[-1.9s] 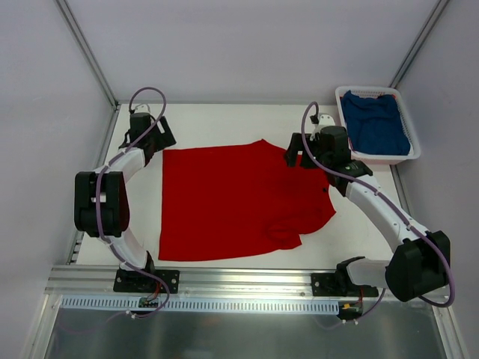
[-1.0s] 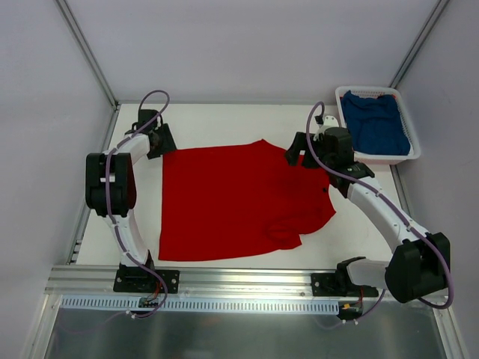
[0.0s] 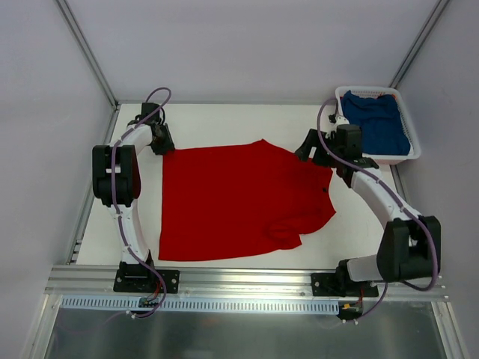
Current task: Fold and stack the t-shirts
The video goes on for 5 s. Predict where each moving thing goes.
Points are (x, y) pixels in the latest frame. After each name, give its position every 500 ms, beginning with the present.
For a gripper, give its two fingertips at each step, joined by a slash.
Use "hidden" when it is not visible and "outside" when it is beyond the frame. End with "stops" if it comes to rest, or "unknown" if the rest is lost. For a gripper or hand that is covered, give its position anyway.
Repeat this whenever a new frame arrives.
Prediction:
robot's right gripper: (296, 152)/(315, 157) (306, 135)/(319, 143) (301, 145)/(312, 154) (300, 153)/(307, 159) (300, 153)/(306, 158) (306, 148)/(312, 154) (307, 146)/(313, 152) (307, 156)/(317, 161) (305, 150)/(315, 154) (297, 150)/(307, 153) (296, 158)/(301, 159)

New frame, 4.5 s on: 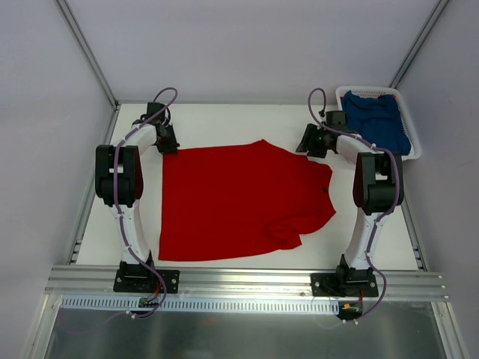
red t-shirt: (239, 199) (239, 199) (241, 197) (251, 187) (254, 184) stops
robot's left gripper: (177, 153)/(178, 153) (177, 153)/(178, 152) (177, 153)/(178, 152) (175, 151)/(176, 151) (173, 142)/(176, 142) (174, 147)/(179, 145) (180, 141)/(187, 139) (182, 143)/(190, 139) (175, 144)/(184, 141) (178, 143)/(187, 140) (184, 143)/(185, 142)
robot's right gripper: (297, 151)/(307, 154) (297, 158)/(300, 159) (301, 152)/(301, 152) (312, 126)/(312, 126) (312, 132)/(312, 132) (311, 134)/(311, 134) stops

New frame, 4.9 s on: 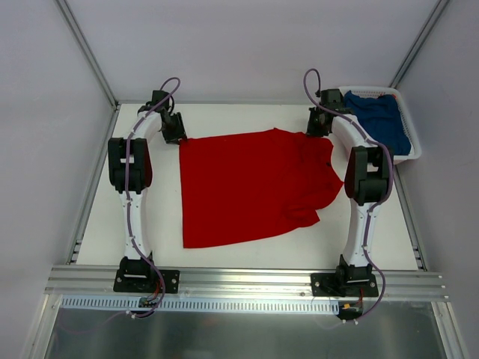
red t-shirt: (254, 185) (253, 183) (249, 179) (244, 174) (241, 171) stops
robot's left gripper: (181, 143)/(188, 141) (183, 143)/(183, 143) (174, 131)/(175, 131) (172, 120)/(172, 120) (169, 119)/(170, 119) (160, 121)/(176, 114) (154, 125)/(173, 117) (168, 147)/(188, 141) (165, 175)/(186, 167) (165, 195)/(185, 186) (166, 197)/(185, 188)
robot's right gripper: (307, 135)/(307, 135) (307, 136)/(307, 136) (308, 136)/(308, 136) (309, 136)/(309, 136) (306, 137)/(306, 137) (302, 131)/(309, 133) (305, 128)/(316, 130) (304, 138)/(316, 140) (287, 171)/(298, 172) (279, 192)/(289, 192) (276, 195)/(286, 195)

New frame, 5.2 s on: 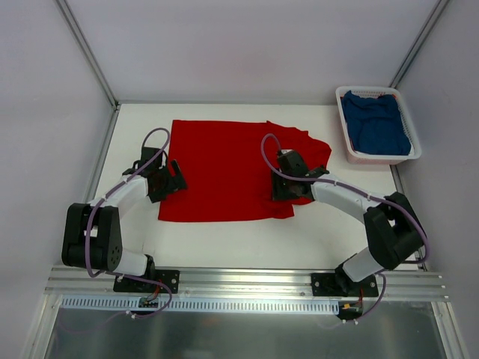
robot's right gripper: (272, 197)/(282, 196) (262, 190)/(270, 189) (261, 196)/(270, 194) (268, 199)/(268, 199) (282, 191)/(282, 191) (309, 209)/(309, 209) (317, 220)/(324, 221) (310, 228)/(317, 229) (298, 238)/(304, 238) (290, 236)/(299, 235) (285, 238)/(295, 236)

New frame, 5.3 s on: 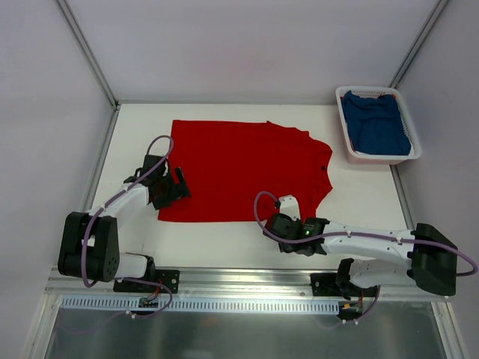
robot's left gripper: (171, 203)/(190, 195) (170, 204)/(190, 195) (170, 204)/(190, 195) (170, 204)/(190, 195) (170, 204)/(190, 195) (170, 204)/(190, 195) (166, 207)/(186, 198) (155, 209)/(177, 200) (155, 218)/(176, 209) (161, 216)/(173, 211) (163, 214)/(177, 207)

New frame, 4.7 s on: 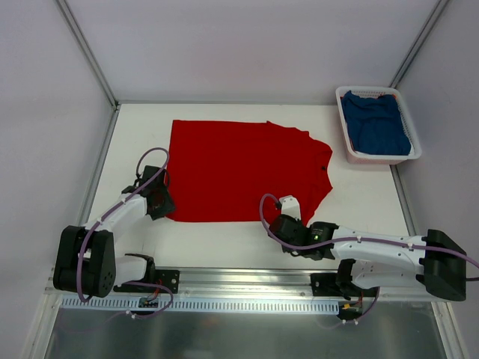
robot's left gripper: (164, 214)/(172, 211) (162, 217)/(178, 209) (159, 217)/(171, 209) (158, 221)/(167, 215) (157, 223)/(164, 218) (157, 215)/(164, 211) (158, 215)/(165, 211) (160, 218)/(163, 216) (161, 218)/(162, 218) (160, 204)/(160, 203) (157, 197)/(157, 196)
robot's right gripper: (285, 239)/(285, 239) (285, 239)/(285, 239) (284, 239)/(284, 239) (285, 239)/(285, 239) (286, 238)/(286, 238) (287, 239)/(287, 239) (287, 239)/(287, 239) (287, 239)/(287, 239) (289, 237)/(289, 237) (296, 227)/(296, 227) (316, 212)/(316, 212)

